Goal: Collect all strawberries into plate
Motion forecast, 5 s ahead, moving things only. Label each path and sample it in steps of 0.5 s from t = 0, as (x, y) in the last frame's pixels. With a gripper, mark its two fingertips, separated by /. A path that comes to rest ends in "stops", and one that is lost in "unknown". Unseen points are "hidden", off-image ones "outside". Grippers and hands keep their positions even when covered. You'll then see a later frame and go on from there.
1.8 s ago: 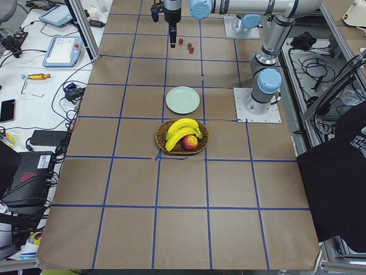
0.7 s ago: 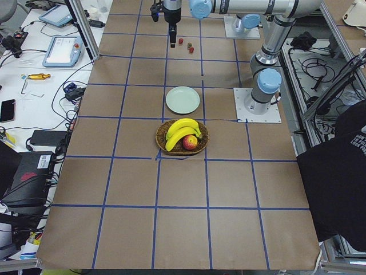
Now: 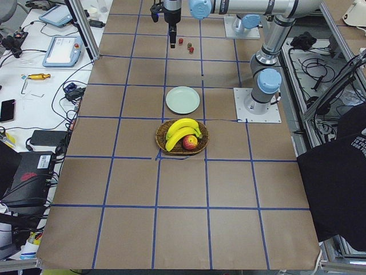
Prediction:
robot's right gripper: outside outside outside outside outside (177, 16)/(177, 8) (179, 33)/(178, 25) (181, 40)/(180, 32) (185, 44)/(184, 37) stops

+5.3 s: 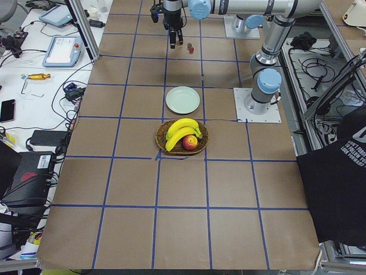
red strawberry: (181, 41) (180, 39) (178, 38) hidden hidden (180, 65) (182, 68) stops
robot's right gripper: (183, 45)/(181, 38) (183, 44)/(183, 41) (180, 41)/(179, 38) (175, 45)/(175, 43) (175, 61)/(175, 58) (182, 68)/(183, 66) (184, 68)/(184, 61) (184, 55)/(184, 47) (186, 45)/(186, 36) (182, 42)/(187, 34) (182, 44)/(190, 38)

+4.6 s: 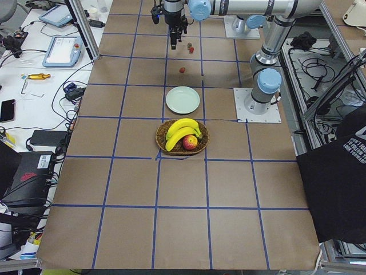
red strawberry: (189, 45) (189, 45) (189, 45) (188, 45) (187, 44) (185, 43) (181, 45) (185, 52) (189, 59) (192, 64) (193, 65)
robot's right gripper: (181, 43)/(186, 35) (182, 45)/(191, 39) (184, 48)/(193, 43) (185, 49)/(194, 44) (187, 49)/(191, 46) (183, 46)/(186, 44) (180, 49)/(183, 47) (188, 61)/(189, 58) (189, 64)/(190, 61) (187, 62)/(190, 55) (190, 54)/(193, 45)

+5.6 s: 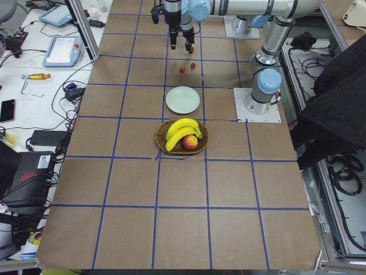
red strawberry: (192, 50) (190, 50) (189, 51) (185, 53) (182, 54) stops
robot's right gripper: (191, 54)/(194, 45) (193, 55)/(195, 47) (194, 54)/(195, 50) (194, 52)/(194, 52) (192, 51)/(192, 51) (186, 52)/(186, 49) (185, 55)/(183, 47) (184, 56)/(182, 49) (184, 58)/(181, 51) (183, 58)/(181, 54) (183, 58)/(182, 55)

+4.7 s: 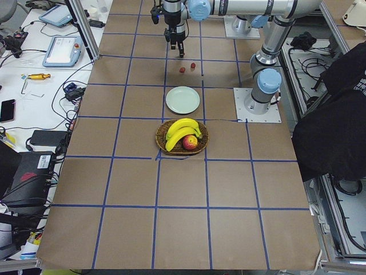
red strawberry: (182, 54) (177, 53) (174, 54) (175, 59) (180, 62) (183, 65) stops
robot's left gripper: (173, 50)/(173, 39) (173, 50)/(173, 39) (174, 49)/(173, 38) (174, 49)/(173, 38) (174, 49)/(173, 38) (173, 49)/(173, 38) (173, 49)/(173, 38) (174, 50)/(173, 38) (176, 53)/(175, 42) (174, 54)/(174, 43) (174, 59)/(172, 49)
robot's right gripper: (183, 58)/(182, 55) (181, 57)/(180, 54) (171, 57)/(172, 54) (176, 63)/(177, 61) (181, 66)/(182, 64) (178, 61)/(181, 55) (173, 30)/(177, 23) (176, 2)/outside outside outside outside

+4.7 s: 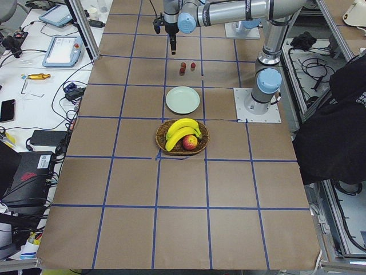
red strawberry: (182, 70) (182, 70) (182, 70) (182, 70) (182, 70) (182, 70) (182, 70) (180, 71) (182, 78) (186, 87) (189, 96)
robot's left gripper: (174, 55)/(173, 45) (174, 61)/(171, 53) (178, 70)/(171, 62) (183, 71)/(173, 65) (186, 73)/(176, 68) (187, 74)/(177, 70) (184, 73)/(180, 71) (182, 73)/(178, 71) (182, 81)/(179, 79) (187, 91)/(184, 89) (190, 96)/(185, 93)

